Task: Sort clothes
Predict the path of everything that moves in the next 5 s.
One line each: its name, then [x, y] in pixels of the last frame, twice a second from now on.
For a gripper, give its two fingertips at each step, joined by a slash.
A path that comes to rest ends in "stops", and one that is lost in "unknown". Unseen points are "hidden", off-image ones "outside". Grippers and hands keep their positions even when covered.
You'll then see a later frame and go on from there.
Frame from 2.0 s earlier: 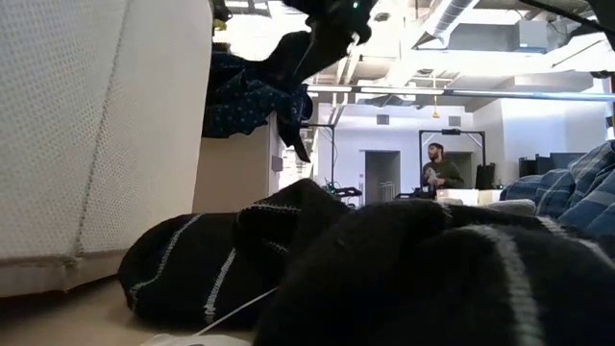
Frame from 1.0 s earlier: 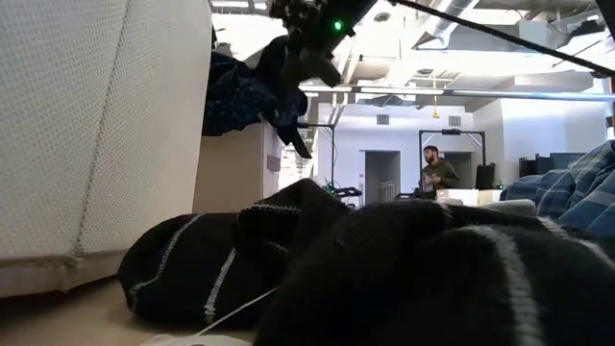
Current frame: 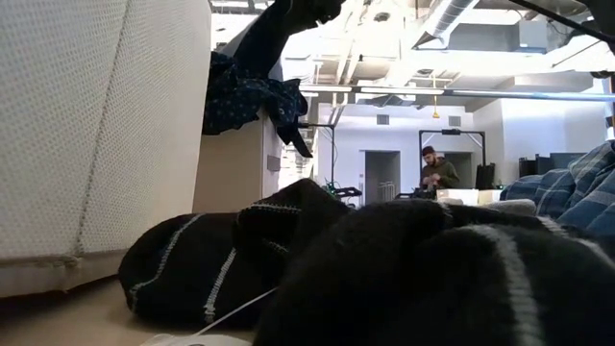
navy patterned shirt: [245, 82] [246, 82] [247, 82] [252, 60] [251, 64] [257, 71] [264, 79] stops
robot's left gripper: [196, 54]/[182, 43] [201, 72]/[193, 70] [193, 84]/[192, 85] [214, 23]/[214, 23] [199, 25]/[199, 26] [189, 62]/[190, 62] [198, 98]/[200, 100] [185, 61]/[190, 63] [232, 46]/[233, 33] [266, 44]/[262, 24] [273, 46]/[269, 32]
robot's right gripper: [272, 38]/[272, 38] [272, 37]/[272, 37] [276, 42]/[276, 42] [283, 47]/[283, 48] [257, 9]/[255, 11] outside [262, 21]/[259, 30] [262, 20]/[259, 29] [261, 13]/[258, 22] [261, 7]/[256, 18] [260, 7]/[256, 17]

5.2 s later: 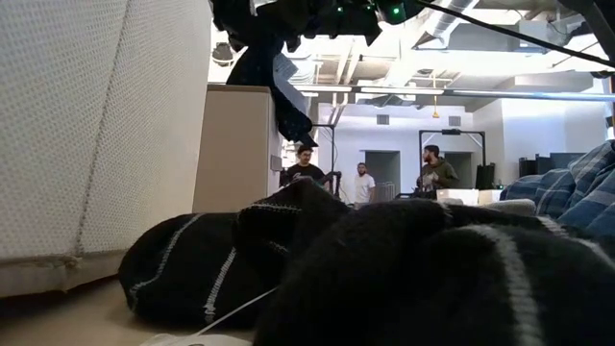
navy patterned shirt: [268, 77] [260, 81] [251, 85] [275, 102] [286, 109] [286, 110] [283, 113] [281, 108] [263, 86] [246, 75] [257, 77]
robot's left gripper: [271, 45]/[270, 43] [237, 54]/[237, 54] [219, 52]/[219, 52] [190, 56]/[190, 56] [188, 94]/[188, 94] [207, 106]/[209, 109] [216, 59]/[220, 56] outside outside outside [201, 22]/[193, 8]
robot's right gripper: [260, 7]/[256, 17] [271, 32]/[268, 43] [270, 51]/[272, 58] [272, 56]/[275, 63] [288, 83]/[289, 90] [307, 105]/[306, 108] [292, 114]/[292, 116] [283, 109]/[283, 109] [262, 45]/[262, 45] [251, 76]/[252, 77] [256, 56]/[255, 66]

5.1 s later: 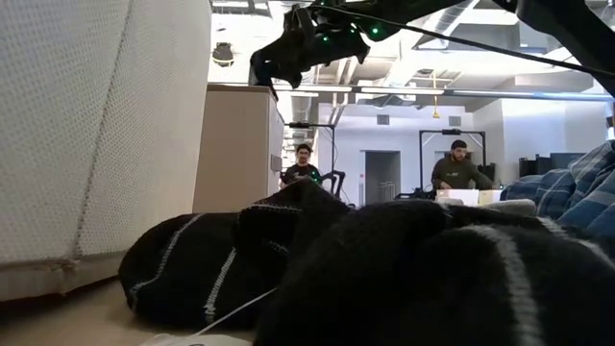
navy patterned shirt: [259, 77] [258, 73] [253, 72] [234, 70] hidden hidden hidden hidden hidden hidden hidden
robot's left gripper: [208, 22]/[200, 9] [239, 50]/[235, 43] [255, 76]/[258, 74] [225, 84]/[225, 84] [202, 117]/[202, 117] [207, 114]/[207, 112] [181, 65]/[183, 58] outside outside outside outside
robot's right gripper: [256, 52]/[255, 67] [255, 40]/[255, 62] [254, 39]/[254, 61] [263, 40]/[262, 61] [284, 57]/[285, 78] [298, 61]/[296, 85] [316, 55]/[313, 80] [377, 7]/[371, 43] outside/[404, 8] outside outside

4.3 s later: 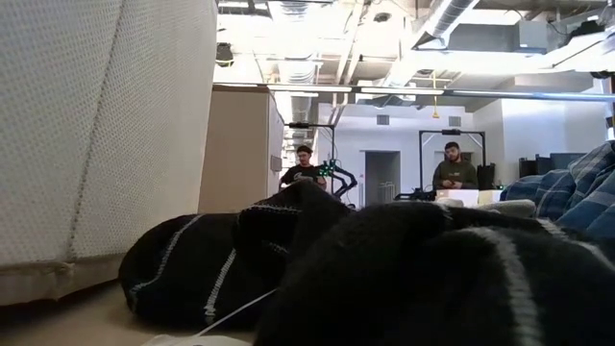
black striped sock: [442, 279] [442, 279] [442, 279] [442, 279] [442, 279] [442, 279] [457, 275] [431, 96] hidden hidden hidden
robot's right gripper: outside outside outside outside outside outside outside [581, 72]/[579, 73] outside outside outside

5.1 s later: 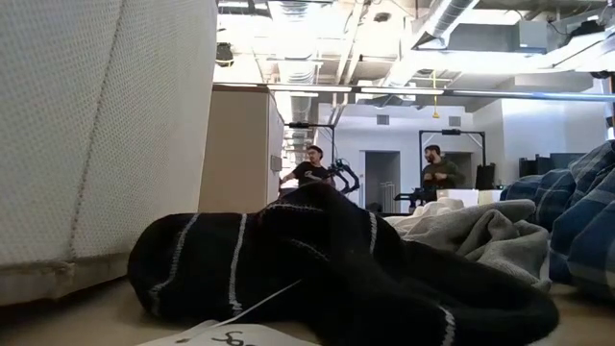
black striped sock with paper tag: [333, 271] [333, 271] [333, 271] [333, 271] [333, 271] [333, 271] [333, 271] [333, 271] [333, 271] [327, 272] [311, 274]
robot's left gripper: outside outside outside outside [220, 54]/[220, 54] [194, 102]/[194, 102] [195, 109]/[198, 111] [212, 54]/[214, 45] outside outside outside
robot's right gripper: outside outside outside outside outside outside/[418, 15] outside/[413, 18] [469, 127]/[383, 170] [392, 158]/[341, 188] [375, 156]/[327, 193] [352, 259]/[336, 262]

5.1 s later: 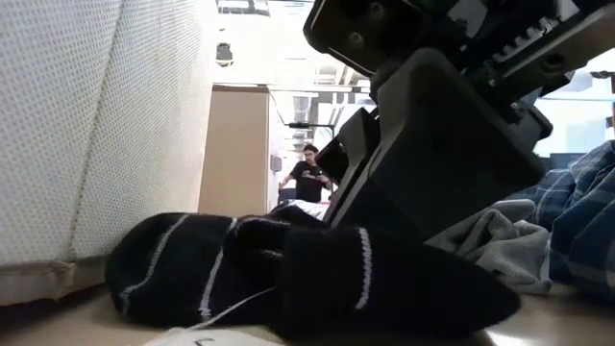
black striped sock with paper tag: [307, 275] [330, 226] [351, 48] [317, 2] [307, 6] [288, 38] [269, 71] [259, 85] hidden hidden hidden
robot's left gripper: outside outside outside outside outside [220, 8]/outside outside outside outside outside outside
robot's right gripper: [351, 265]/[346, 266] [378, 219]/[377, 219] [358, 20]/[358, 21] outside outside [273, 13]/[273, 13] [269, 53]/[269, 54] [272, 81]/[273, 87] [289, 46]/[290, 63] [346, 65]/[346, 82] [394, 87]/[392, 108]

